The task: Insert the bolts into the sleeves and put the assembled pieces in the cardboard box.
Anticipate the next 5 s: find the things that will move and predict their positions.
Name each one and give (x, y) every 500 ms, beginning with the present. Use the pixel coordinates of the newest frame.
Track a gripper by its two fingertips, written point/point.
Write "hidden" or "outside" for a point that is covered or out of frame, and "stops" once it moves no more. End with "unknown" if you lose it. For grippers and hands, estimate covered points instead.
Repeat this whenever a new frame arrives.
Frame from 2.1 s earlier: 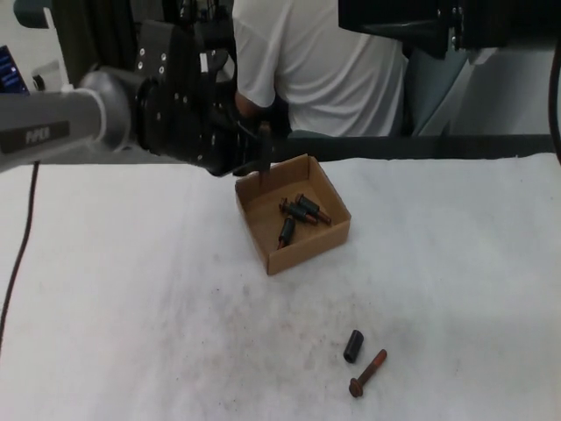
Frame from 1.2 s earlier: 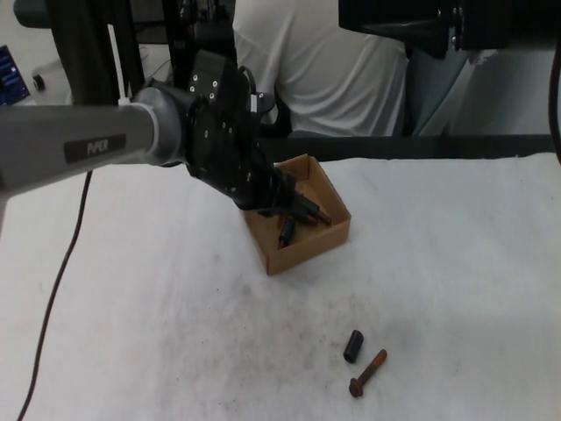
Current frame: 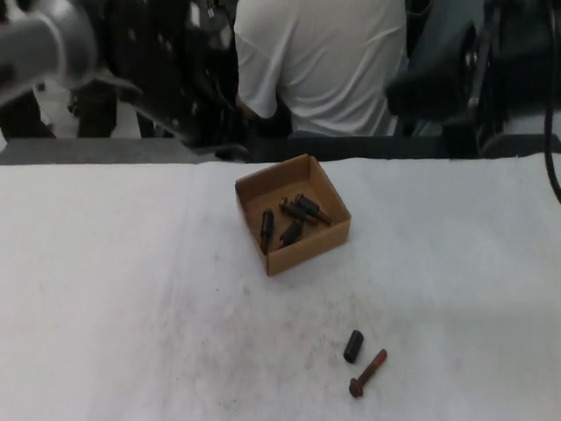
left gripper: (251, 152)/(240, 130) (231, 200)/(228, 182) (245, 304)/(245, 287) (250, 334)/(252, 317) (253, 346)/(255, 328) (243, 346)/(246, 329) stops
right gripper: (388, 90)/(391, 107) (364, 246)/(370, 261) (379, 303)/(387, 317) (374, 332)/(381, 353) (363, 353)/(369, 383) (368, 359)/(383, 392) (365, 361)/(383, 393) (358, 359)/(376, 386) (358, 365)/(373, 391) (357, 370)/(372, 391) (353, 373)/(366, 392)

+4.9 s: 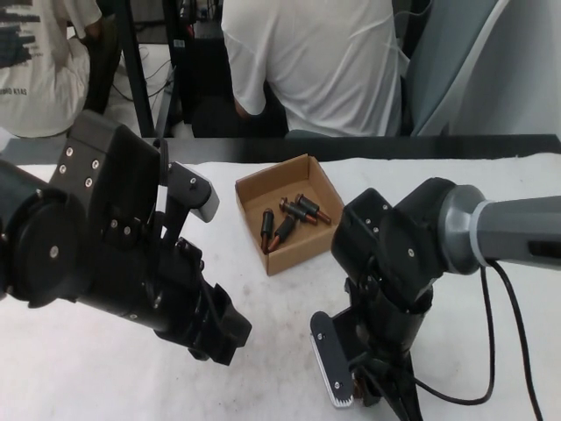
rusty bolt: (365, 377) (347, 333) (337, 307) (391, 31) (416, 26) (431, 23) (429, 23) (429, 19) (435, 11) (439, 7) (439, 7)
assembled bolt with black sleeve: (283, 232) (279, 226) (277, 223) (277, 223) hidden hidden (277, 223) stops
assembled bolt with black sleeve: (297, 212) (292, 206) (288, 203) (288, 203) hidden hidden hidden hidden hidden hidden hidden
assembled bolt with black sleeve: (312, 209) (306, 203) (302, 199) (302, 199) hidden hidden hidden hidden hidden hidden hidden
cardboard box: (292, 214) (286, 208) (283, 204) stops
left gripper: (244, 345)/(247, 327) (242, 343)/(246, 325) (243, 335)/(247, 318) (283, 312)/(278, 285) (326, 303)/(305, 278) (341, 309)/(312, 290) (345, 316)/(316, 299) (347, 322)/(317, 307) (345, 333)/(318, 318) (345, 341)/(320, 325) (348, 345)/(323, 329)
right gripper: (357, 381)/(370, 401) (339, 340)/(350, 359) (337, 259)/(345, 275) (359, 86)/(368, 102) (397, 7)/(406, 22) (416, 5)/(424, 21) (415, 5)/(423, 21) (416, 3)/(423, 17) (424, 1)/(431, 9) (429, 0)/(437, 4) (429, 0)/(437, 4)

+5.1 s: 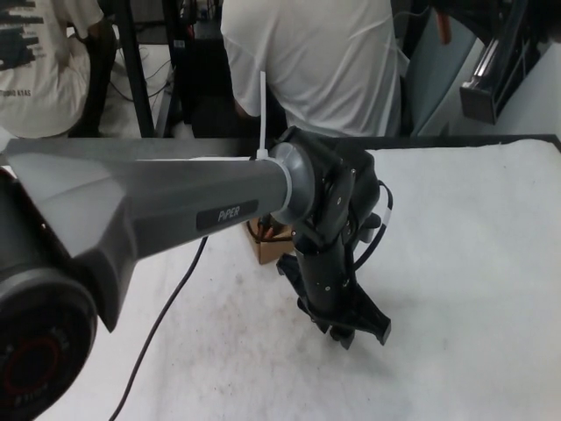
rusty bolt: (439, 7) (448, 4) (457, 0) hidden (477, 0) (401, 0) (344, 20) (292, 40) (270, 55) (269, 58) (269, 60)
black sleeve: (339, 325) (337, 327) (334, 328) hidden hidden (313, 125) (283, 171) (259, 203) (258, 183) (257, 168) (256, 159)
left gripper: (348, 346)/(323, 330) (344, 346)/(325, 334) (340, 347)/(326, 338) (351, 312)/(337, 303) (347, 180)/(338, 167) (323, 152)/(318, 135) (291, 199)/(288, 181) (266, 233)/(263, 214) (267, 217)/(264, 198) (265, 202)/(262, 182) (265, 191)/(262, 173)
right gripper: (429, 0)/(437, 4) outside outside outside outside outside outside (285, 15)/(288, 29) (262, 27)/(265, 42) (261, 29)/(264, 44) (261, 34)/(264, 49)

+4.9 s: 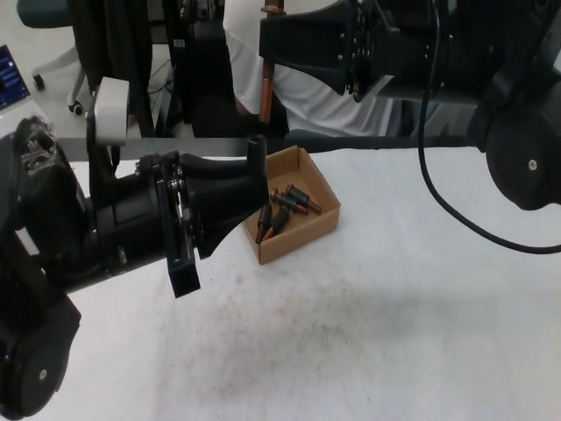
rusty bolt: (269, 60) (269, 60) (268, 68) (264, 89) (261, 110) (260, 149) (263, 153) (267, 146) (271, 146) (270, 160) (265, 168)
black sleeve: (256, 161) (258, 149) (259, 143) (259, 145) (259, 147) (259, 147) (263, 144) (268, 140) (272, 141) (271, 156) (266, 163)
left gripper: (265, 194)/(261, 175) (266, 182)/(263, 164) (268, 175)/(265, 158) (268, 177)/(265, 159) (268, 179)/(266, 161) (268, 180)/(266, 161) (270, 172)/(267, 156) (272, 163)/(269, 148) (275, 161)/(271, 147) (277, 169)/(270, 158) (274, 173)/(266, 162)
right gripper: (261, 34)/(264, 49) (262, 33)/(264, 48) (260, 42)/(264, 53) (254, 67)/(263, 67) (248, 92)/(262, 81) (246, 94)/(258, 78) (254, 65)/(266, 56) (266, 30)/(277, 30) outside outside outside

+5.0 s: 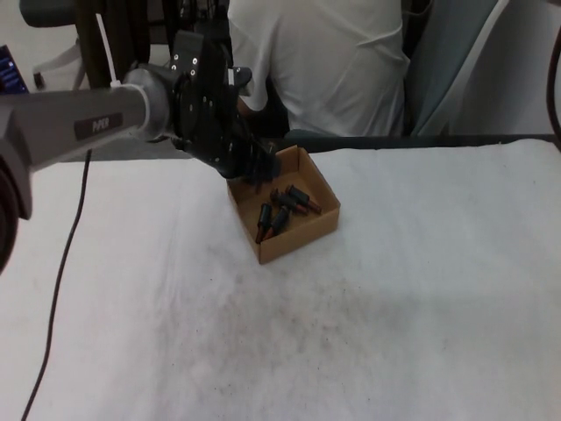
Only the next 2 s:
rusty bolt: (265, 168) (269, 214) (258, 215) stops
black sleeve: (266, 163) (270, 207) (258, 207) stops
assembled bolt with black sleeve: (264, 221) (255, 220) (248, 220) stops
assembled bolt with black sleeve: (277, 223) (288, 228) (286, 226) (281, 222) (278, 221)
left gripper: (274, 173)/(266, 162) (278, 191)/(259, 164) (270, 172)/(250, 147) (231, 131)/(215, 114) (191, 262)/(175, 246)
right gripper: outside outside outside (406, 132)/(410, 150) (380, 230)/(387, 250)

